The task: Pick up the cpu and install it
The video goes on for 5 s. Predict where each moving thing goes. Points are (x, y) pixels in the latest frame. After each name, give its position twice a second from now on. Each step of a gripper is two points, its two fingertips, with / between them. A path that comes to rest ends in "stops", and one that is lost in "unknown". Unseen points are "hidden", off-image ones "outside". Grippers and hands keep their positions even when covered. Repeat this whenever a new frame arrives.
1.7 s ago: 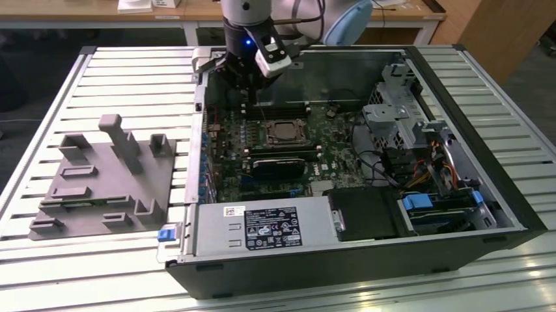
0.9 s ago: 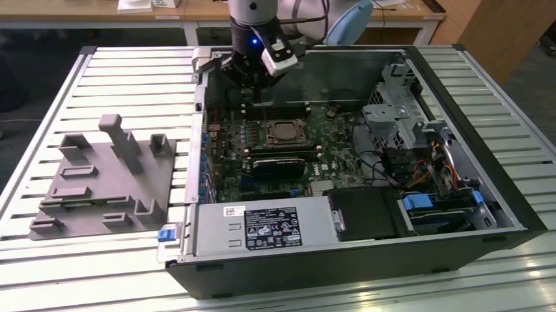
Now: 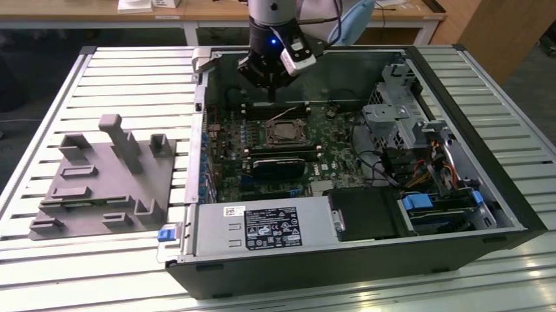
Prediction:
gripper: (272, 103)/(272, 103) (273, 102)/(272, 102) (273, 102)/(272, 102) (274, 105)/(273, 105) (276, 107)/(276, 107) (278, 109)/(278, 109) (280, 111)/(279, 111) (282, 111)/(282, 111) (284, 111)/(284, 111) (287, 112)/(287, 112) (289, 114)/(288, 114)

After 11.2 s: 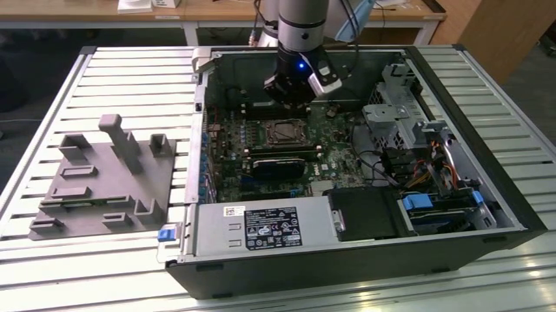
gripper: (293, 117)/(292, 117) (293, 112)/(293, 112) (294, 110)/(293, 110) (295, 115)/(294, 115) (296, 120)/(295, 120) (296, 125)/(296, 125) (296, 128)/(296, 128) (297, 132)/(296, 132) (297, 134)/(296, 134) (296, 137)/(296, 137) (291, 138)/(291, 138)

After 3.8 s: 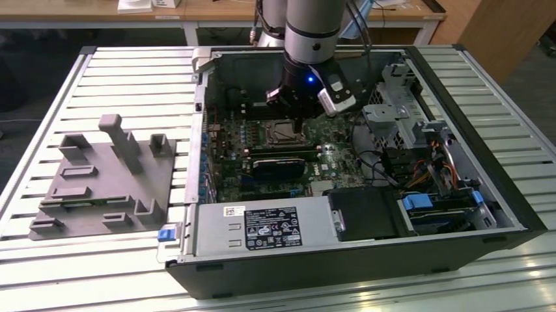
gripper: (297, 133)/(296, 133) (297, 136)/(296, 136) (294, 138)/(293, 138) (288, 138)/(287, 138) (282, 139)/(282, 139) (281, 142)/(281, 142) (281, 139)/(281, 139) (281, 142)/(280, 142) (278, 142)/(278, 142) stops

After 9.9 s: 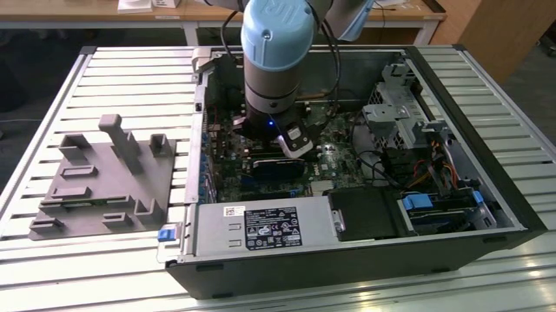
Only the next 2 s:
gripper: (266, 145)/(266, 145) (266, 145)/(266, 145) (266, 142)/(266, 142) (266, 138)/(266, 138) (266, 134)/(266, 134)

